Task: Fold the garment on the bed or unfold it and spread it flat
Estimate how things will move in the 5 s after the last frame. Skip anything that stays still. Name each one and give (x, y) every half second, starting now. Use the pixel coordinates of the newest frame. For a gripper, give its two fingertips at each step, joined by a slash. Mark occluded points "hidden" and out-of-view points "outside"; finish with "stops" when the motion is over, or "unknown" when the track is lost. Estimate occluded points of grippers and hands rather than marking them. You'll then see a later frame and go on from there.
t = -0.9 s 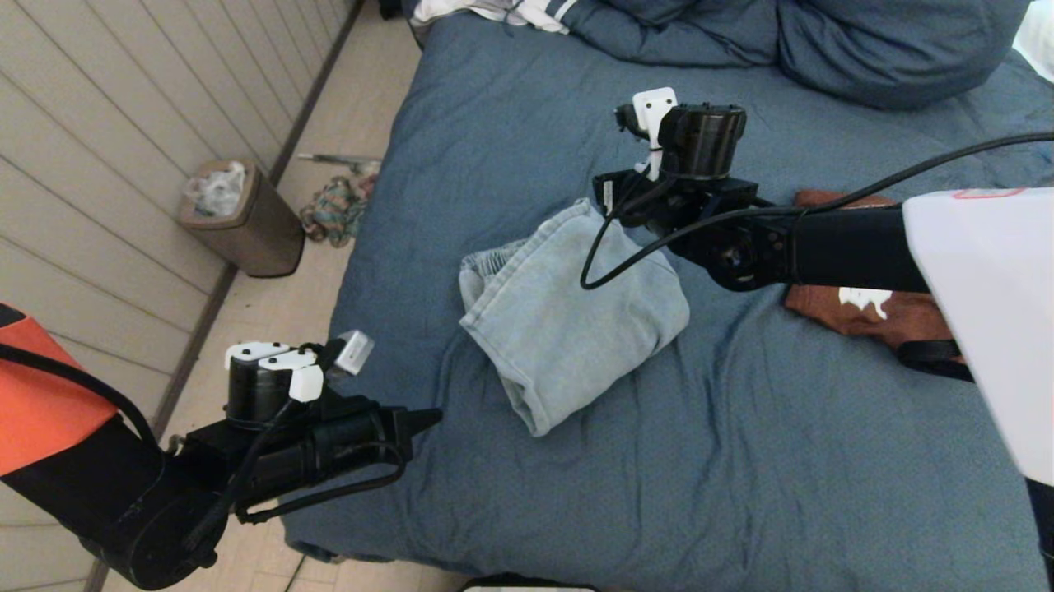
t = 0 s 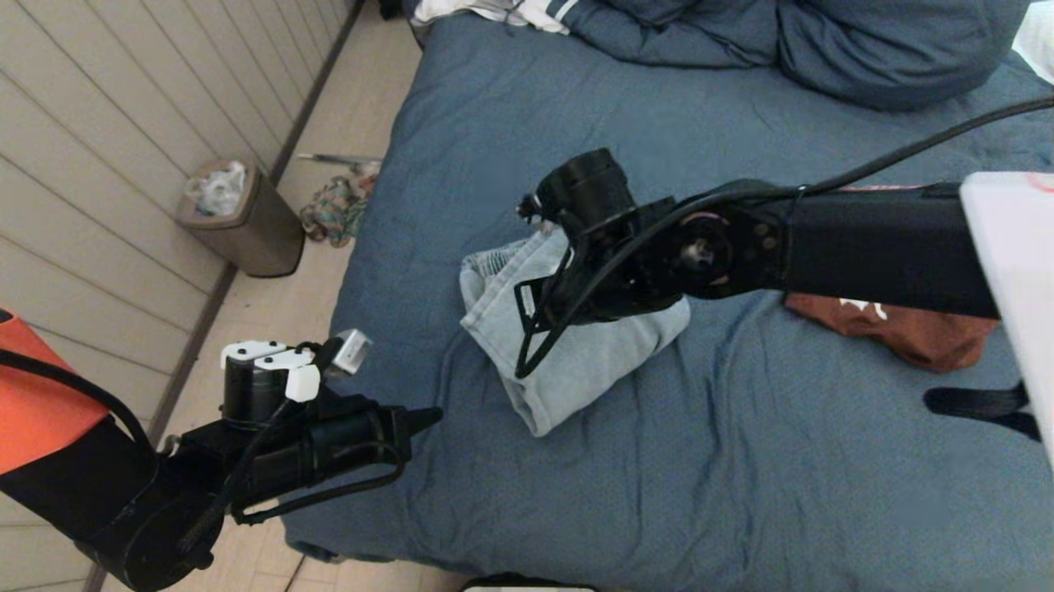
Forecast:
robot's left gripper: (437, 412)/(438, 412) (437, 412)/(438, 412) (437, 412)/(438, 412) (425, 385)/(426, 385) (252, 334)/(253, 333) outside outside outside outside stops
robot's right gripper: (536, 308)/(539, 307) (497, 342)/(499, 341) (503, 342)/(505, 341) (508, 300)/(510, 300) (721, 231)/(724, 230) (882, 244)/(883, 244) outside outside outside outside outside

